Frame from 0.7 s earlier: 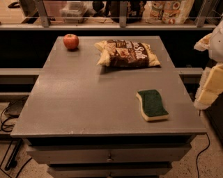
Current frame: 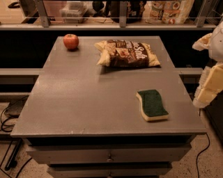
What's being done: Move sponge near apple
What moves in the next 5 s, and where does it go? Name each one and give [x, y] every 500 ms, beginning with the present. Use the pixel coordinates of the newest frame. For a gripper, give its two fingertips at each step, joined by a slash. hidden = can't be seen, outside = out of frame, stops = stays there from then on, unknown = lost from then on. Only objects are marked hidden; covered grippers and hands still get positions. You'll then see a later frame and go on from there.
green and yellow sponge: [152, 105] [152, 105] [152, 105] [152, 105] [152, 105] [152, 104] [150, 100] [149, 89] [149, 78] [142, 68] [124, 59]
robot gripper: [198, 105]/[193, 47] [188, 110]/[181, 56] [179, 114]/[169, 65] [170, 120]/[160, 74] [163, 124]/[154, 82] [158, 123]/[149, 87] [155, 115]/[148, 84] [154, 104]/[148, 73] [153, 93]/[148, 61] [145, 83]/[142, 52] [123, 72]/[125, 48]

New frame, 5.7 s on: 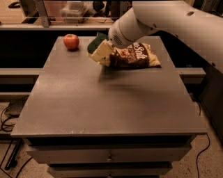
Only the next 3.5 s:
green and yellow sponge: [100, 48] [97, 46] [94, 44] [91, 41] [90, 41] [88, 43] [87, 45] [88, 50]
robot gripper: [93, 58]/[103, 42] [90, 56]/[100, 41] [87, 53]/[97, 39] [85, 51]/[94, 37] [84, 49]/[92, 37] [82, 50]/[91, 38] [79, 51]/[89, 40] [74, 53]/[91, 40]

